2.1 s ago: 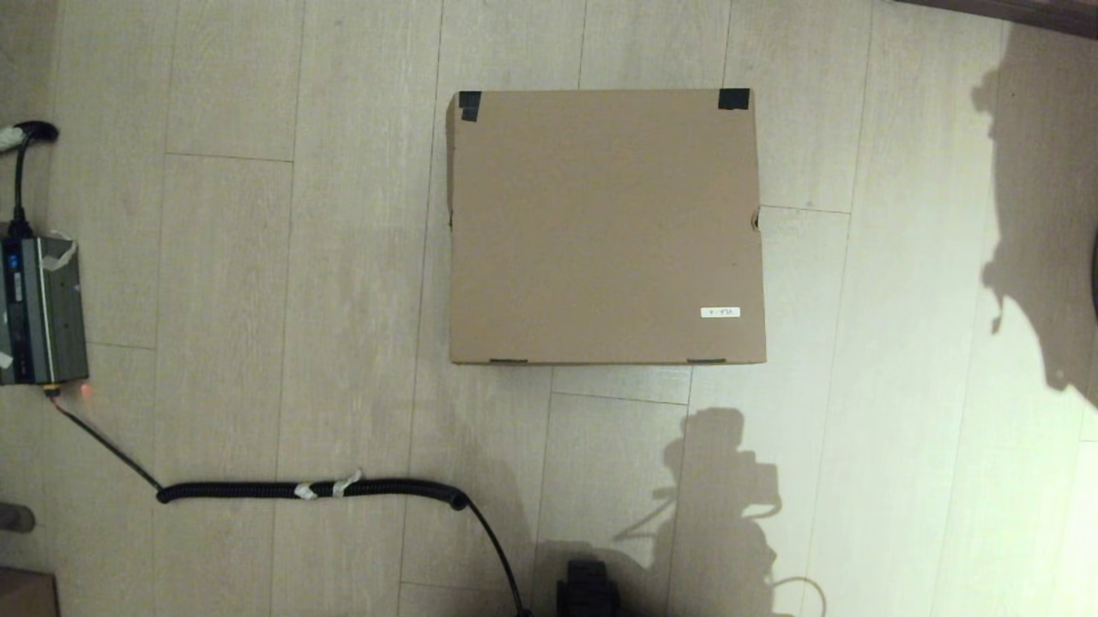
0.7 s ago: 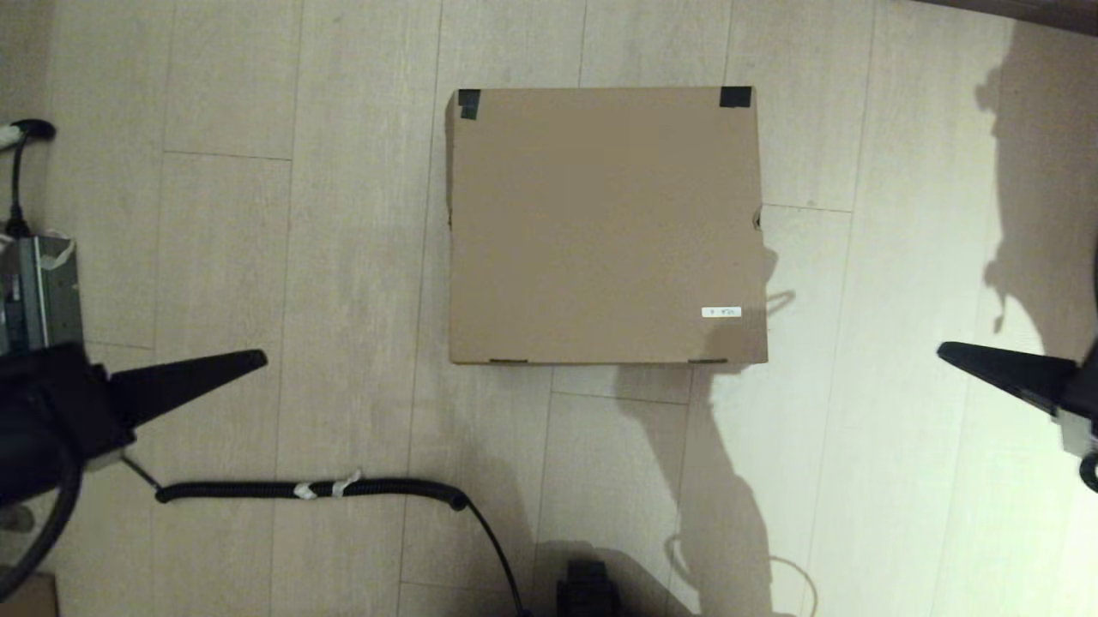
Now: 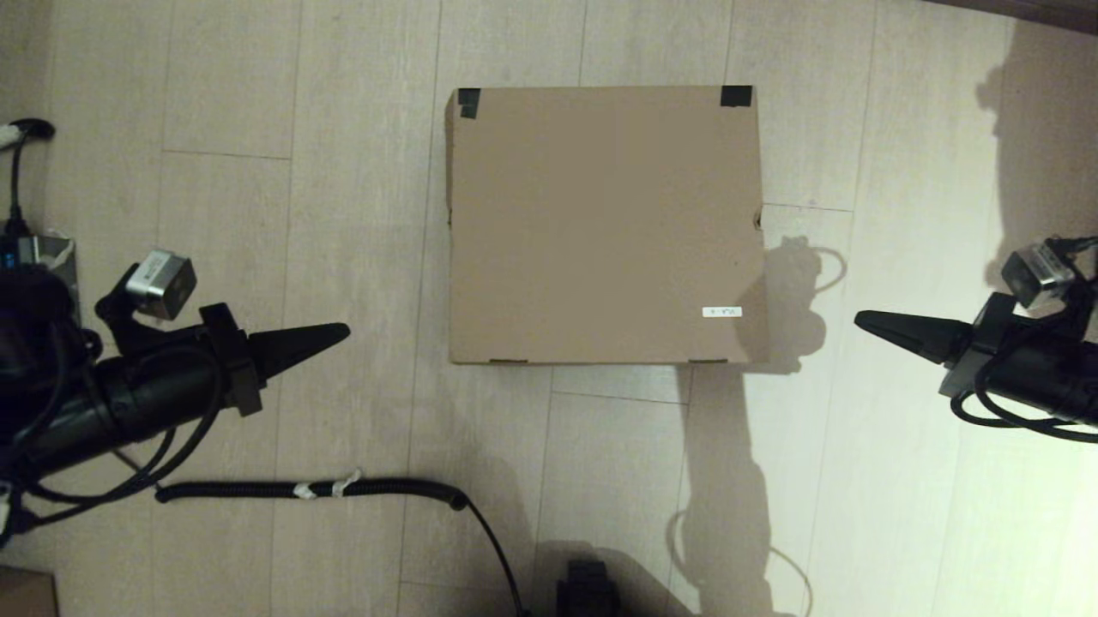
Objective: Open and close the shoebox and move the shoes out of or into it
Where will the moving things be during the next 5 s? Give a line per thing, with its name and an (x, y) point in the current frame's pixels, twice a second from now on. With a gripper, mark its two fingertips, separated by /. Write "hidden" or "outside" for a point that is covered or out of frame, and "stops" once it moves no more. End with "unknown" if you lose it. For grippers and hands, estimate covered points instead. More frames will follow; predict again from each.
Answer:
brown cardboard shoebox: (606, 226) (606, 226) (606, 226) (606, 226) (606, 226) (606, 226) (606, 226) (607, 225) (616, 226) (626, 225) (635, 192)
robot's left gripper: (329, 343)/(329, 342) (344, 348)/(345, 346) (333, 369)/(335, 368) (334, 349)/(335, 348) (379, 320)/(380, 319) (421, 309)/(422, 308) (445, 308)/(446, 307) (455, 304)/(456, 303) (444, 284)/(445, 283) (431, 225)/(432, 223) (431, 156)/(432, 154)
robot's right gripper: (861, 315)/(861, 317) (849, 320)/(848, 321) (862, 304)/(863, 306) (865, 319)/(866, 321) (820, 313)/(821, 315) (764, 308)/(764, 310) (741, 310)/(741, 312) (743, 303)/(744, 304) (755, 283)/(755, 285) (774, 220)/(773, 223) (794, 119)/(792, 122)

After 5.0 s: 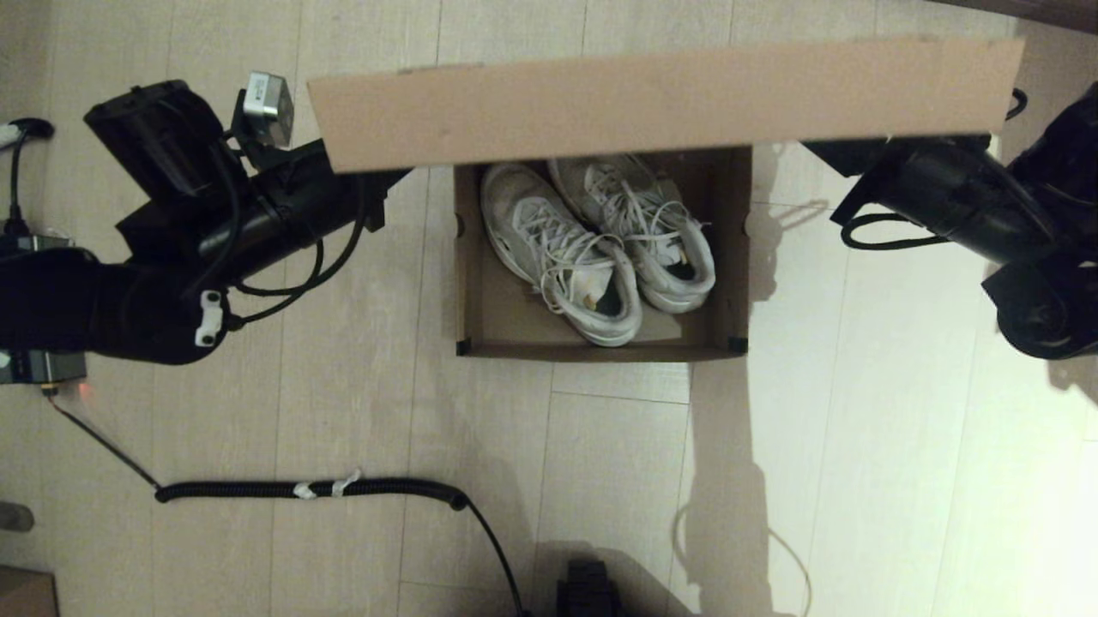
brown cardboard shoebox: (635, 192) (609, 163) stops
robot's left gripper: (431, 156)/(432, 154) (433, 153)/(434, 151) (436, 174)/(437, 172) (431, 205)/(432, 204) (419, 223)/(421, 223) (405, 187)/(408, 187) (406, 177)/(409, 177) (441, 157)/(443, 157) (441, 157)/(443, 157) (430, 150)/(440, 150) (404, 152)/(461, 152)
robot's right gripper: (794, 119)/(792, 122) (771, 74)/(769, 78) (764, 86)/(762, 89) (858, 51)/(856, 55) (815, 173)/(815, 174) (801, 168)/(803, 168) (755, 143)/(800, 147) (720, 161)/(789, 166) (713, 168)/(790, 174) stops

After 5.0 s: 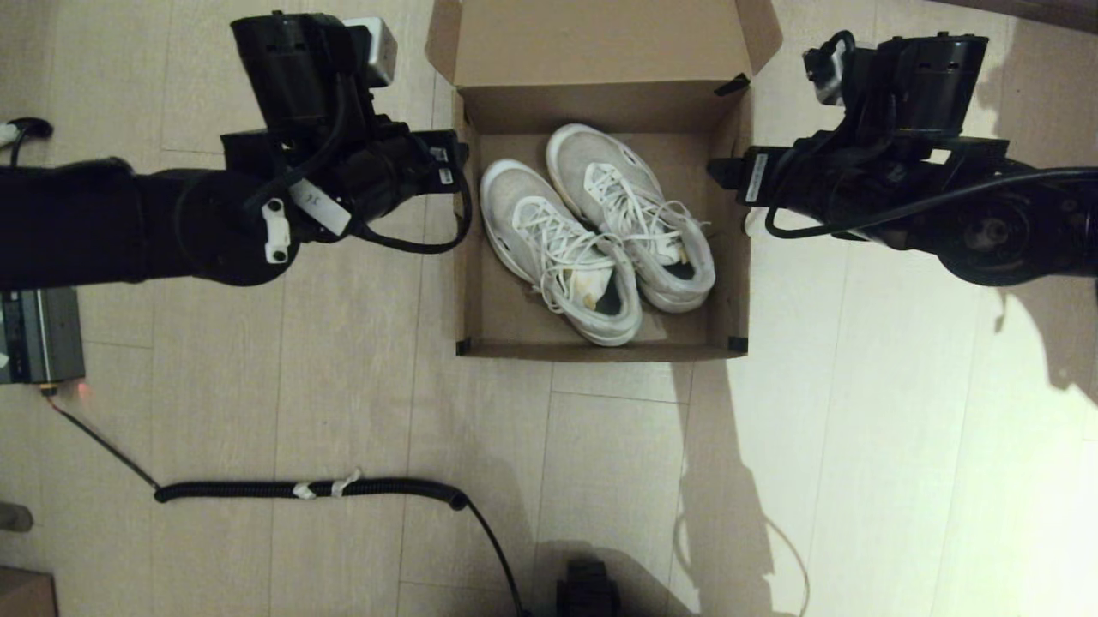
brown cardboard shoebox: (604, 168) (604, 168) (604, 168) (606, 170) (617, 187) (631, 220) (639, 254) (638, 266) (627, 245) (624, 235) (624, 235)
robot's left gripper: (404, 152)/(461, 152) (414, 164)/(486, 167) (422, 167)/(500, 179) (449, 163)/(475, 168) (469, 196)/(474, 197) (476, 235)/(481, 237) (488, 265)/(493, 267) (490, 285)/(495, 286) (465, 304)/(516, 318) (403, 262)/(477, 277) (259, 250)/(263, 250)
robot's right gripper: (708, 162)/(790, 168) (701, 168)/(780, 171) (695, 169)/(777, 163) (724, 174)/(740, 173) (739, 195)/(746, 195) (759, 242)/(766, 241) (764, 302)/(772, 302) (757, 320)/(765, 319) (725, 329)/(773, 321) (764, 303)/(850, 294) (908, 295)/(913, 295)

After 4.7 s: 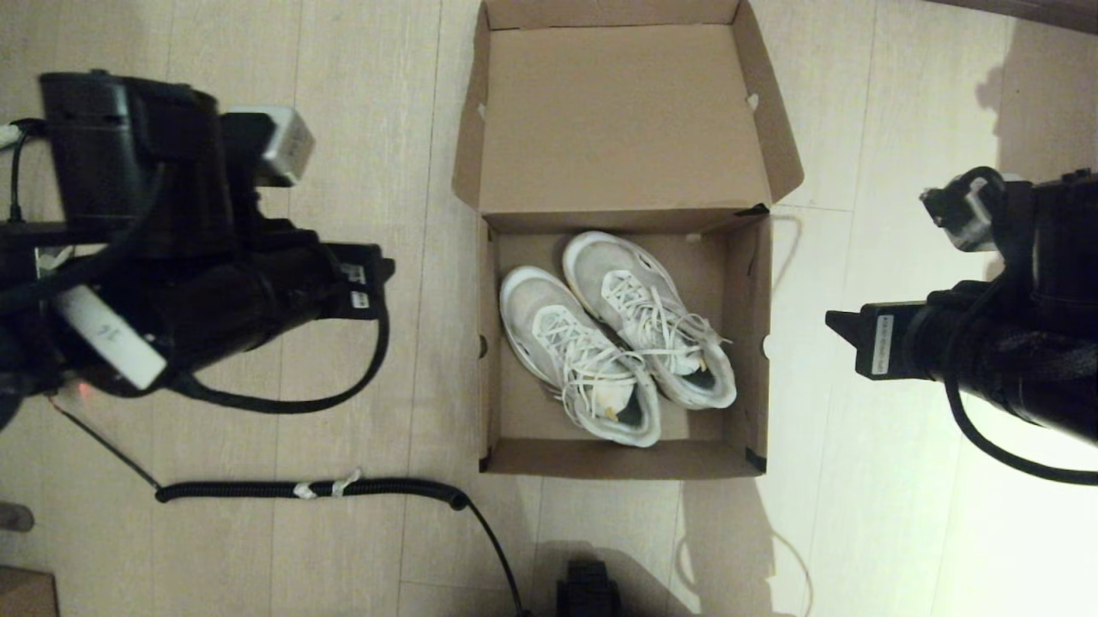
robot's left gripper: (328, 260)/(382, 265) (204, 266)/(208, 266) (227, 170)/(229, 167) (303, 152)/(304, 150) (395, 179)/(395, 177) (425, 179)/(426, 177) (466, 180)/(467, 178) (484, 183)/(485, 182) (490, 190)/(491, 189) (490, 185)/(490, 184) (495, 181)/(496, 180)
robot's right gripper: (823, 315)/(885, 313) (951, 288)/(955, 289) (893, 208)/(895, 210) (820, 177)/(821, 179) (788, 170)/(789, 172) (774, 158)/(774, 161) (768, 156)/(768, 158) (764, 149)/(763, 151) (747, 151)/(746, 153) (737, 163)/(736, 166) (745, 146)/(743, 148)

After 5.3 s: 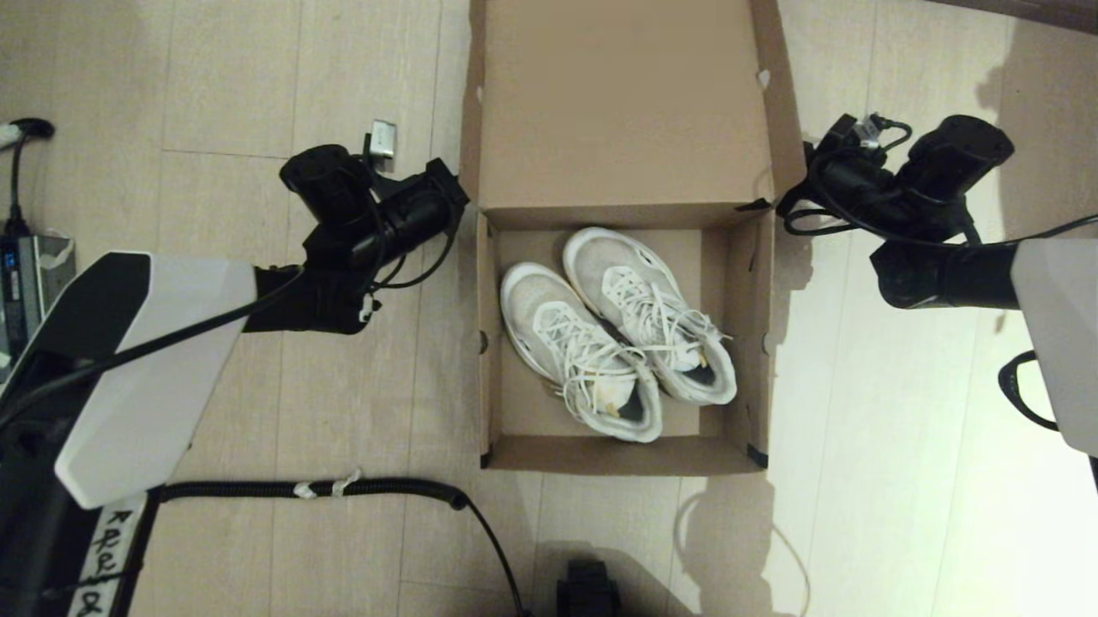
brown cardboard shoebox: (626, 223) (632, 210) (643, 199) (645, 198) (648, 196) (657, 218) (635, 291) (630, 303) stops
robot's left gripper: (496, 177)/(497, 176) (497, 157)/(498, 155) (494, 113)/(495, 112) (495, 77)/(495, 75) (490, 18)/(490, 15) outside outside (143, 92)/(142, 89) (282, 296)/(285, 297) (256, 350)/(260, 350) (397, 352)/(400, 353)
robot's right gripper: (750, 132)/(749, 135) (765, 100)/(763, 103) (786, 56)/(783, 59) (810, 11)/(808, 15) outside outside outside outside (1062, 231)/(1061, 233) (960, 351)/(964, 351) (829, 364)/(832, 364)

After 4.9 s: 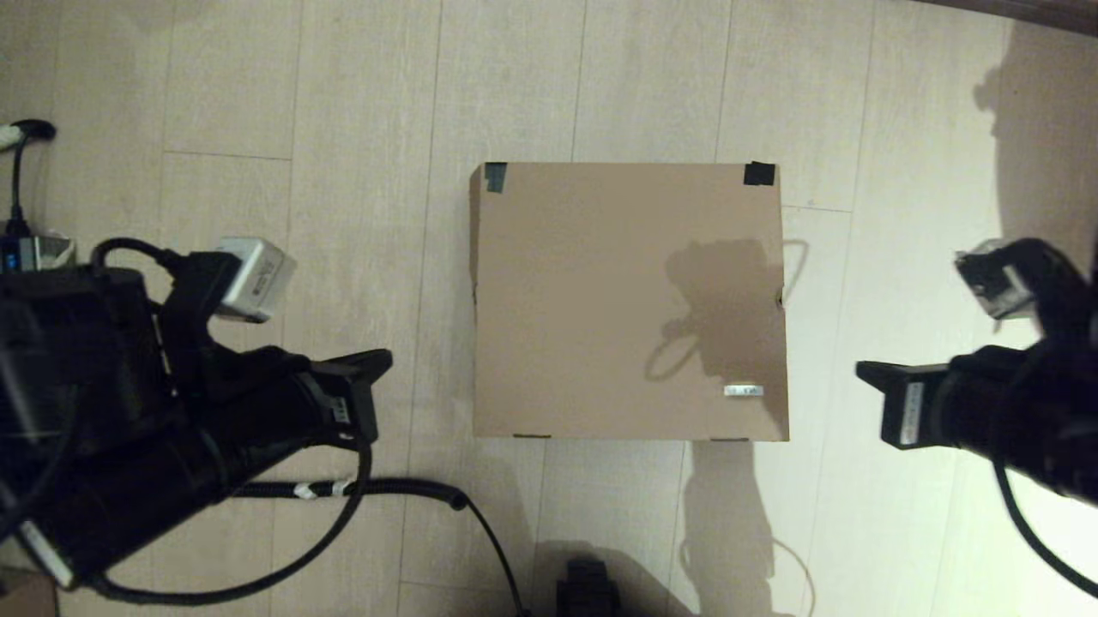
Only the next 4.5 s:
robot's left gripper: (372, 354)/(376, 355) (501, 376)/(504, 377) (522, 411)/(524, 411) (524, 419)/(527, 420) (429, 339)/(433, 339) (100, 432)/(104, 431) (86, 581)/(91, 581) outside outside outside
robot's right gripper: (854, 366)/(858, 366) (751, 392)/(754, 392) (724, 425)/(727, 425) (719, 438)/(721, 437) (811, 395)/(814, 395) outside outside outside stops

